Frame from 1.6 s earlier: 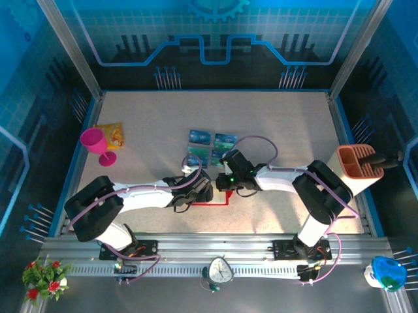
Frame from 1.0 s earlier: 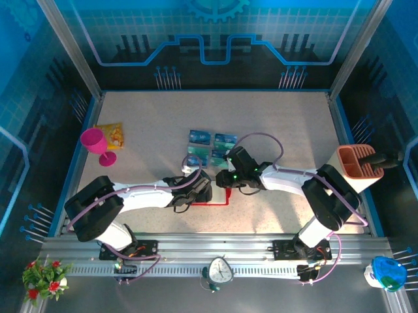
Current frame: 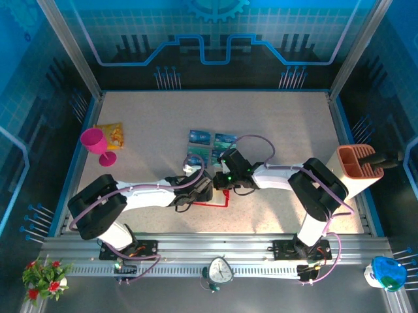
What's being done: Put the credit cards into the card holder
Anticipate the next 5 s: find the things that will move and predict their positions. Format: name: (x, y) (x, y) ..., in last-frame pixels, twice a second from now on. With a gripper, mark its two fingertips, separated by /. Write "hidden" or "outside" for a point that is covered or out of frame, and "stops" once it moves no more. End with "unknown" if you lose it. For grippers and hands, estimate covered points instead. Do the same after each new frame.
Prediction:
robot's right gripper: (215, 185)/(215, 185) (214, 183)/(222, 183) (213, 185)/(220, 185) (210, 185)/(215, 186) (208, 184)/(213, 185) (215, 184)/(223, 183) (229, 189)/(230, 189) (232, 184)/(236, 184) (221, 185)/(223, 185) (221, 187)/(222, 187) (219, 187)/(219, 187)

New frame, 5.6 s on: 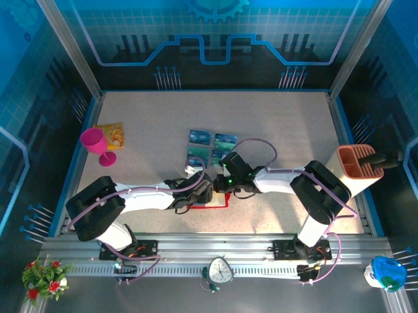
red card holder: (208, 195) (208, 195) (207, 195) (201, 196) (201, 196) (201, 196) (201, 196) (198, 197) (195, 199) (191, 201) (188, 203)
robot's left gripper: (194, 192)/(207, 193) (194, 192)/(207, 192) (193, 192)/(207, 192) (186, 192)/(204, 193) (188, 194)/(204, 194) (189, 193)/(201, 194) (189, 193)/(202, 194) (188, 193)/(205, 194) (178, 185)/(198, 184) (166, 182)/(185, 178) (161, 182)/(180, 177)
robot's right gripper: (215, 188)/(215, 188) (214, 186)/(220, 186) (213, 187)/(218, 188) (210, 188)/(215, 189) (209, 187)/(214, 188) (207, 187)/(213, 188) (206, 186)/(210, 187) (206, 187)/(209, 188) (197, 188)/(200, 188) (186, 190)/(190, 190) (177, 203)/(184, 203)

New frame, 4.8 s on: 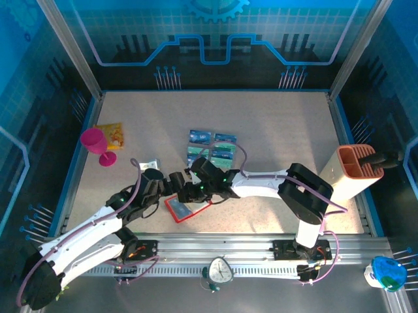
red card holder: (188, 203) (188, 203) (188, 203) (188, 203) (189, 202) (195, 198) (206, 196) stops
robot's right gripper: (179, 200)/(184, 200) (177, 208)/(184, 208) (177, 202)/(184, 202) (194, 184)/(201, 184) (205, 189)/(213, 188) (222, 186)/(222, 186) (230, 180)/(239, 179) (217, 157)/(225, 152) (198, 158)/(203, 152) (196, 158)/(200, 153) (197, 158)/(199, 156)

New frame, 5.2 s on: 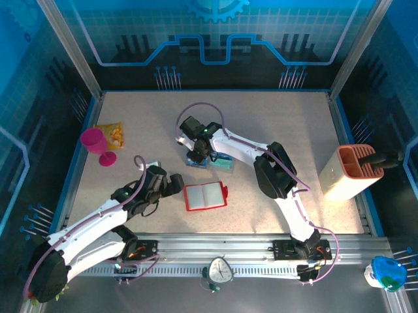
blue credit card: (197, 160) (196, 160) (200, 161) (207, 163) (214, 164) (211, 175) (209, 184) (207, 187) (207, 189) (207, 190) (206, 193)
robot's left gripper: (157, 186)/(178, 180) (157, 186)/(178, 180) (157, 186)/(178, 180) (159, 187)/(180, 181) (174, 188)/(196, 186) (175, 193)/(198, 194) (168, 197)/(191, 198) stops
robot's right gripper: (197, 158)/(198, 156) (194, 160)/(196, 158) (195, 160)/(195, 159) (192, 149)/(192, 149) (217, 164)/(217, 163) (219, 181)/(219, 181) (213, 182)/(214, 183) (213, 187)/(213, 187) (211, 188)/(212, 188) (212, 190)/(213, 190) (212, 192)/(212, 192)

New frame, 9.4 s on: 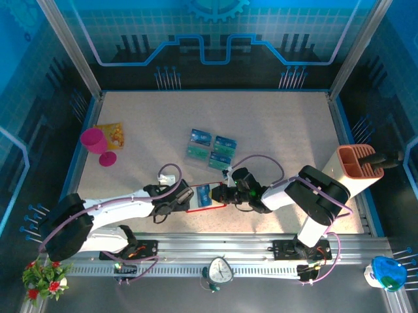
blue credit card: (204, 196) (201, 196) (200, 197) (198, 197) (195, 198) stops
robot's left gripper: (159, 201)/(182, 200) (160, 202)/(183, 201) (160, 202)/(183, 201) (160, 202)/(183, 201) (158, 199)/(181, 196) (156, 199)/(180, 196) (156, 199)/(179, 196) (159, 196)/(182, 194) (176, 188)/(200, 188) (181, 192)/(204, 193) (184, 194)/(206, 195)
robot's right gripper: (210, 195)/(211, 195) (202, 196)/(207, 196) (206, 190)/(207, 190) (201, 197)/(202, 197) (200, 194)/(200, 193) (201, 193)/(202, 192) (202, 196)/(202, 196) (202, 187)/(203, 187) (214, 185)/(214, 185) stops

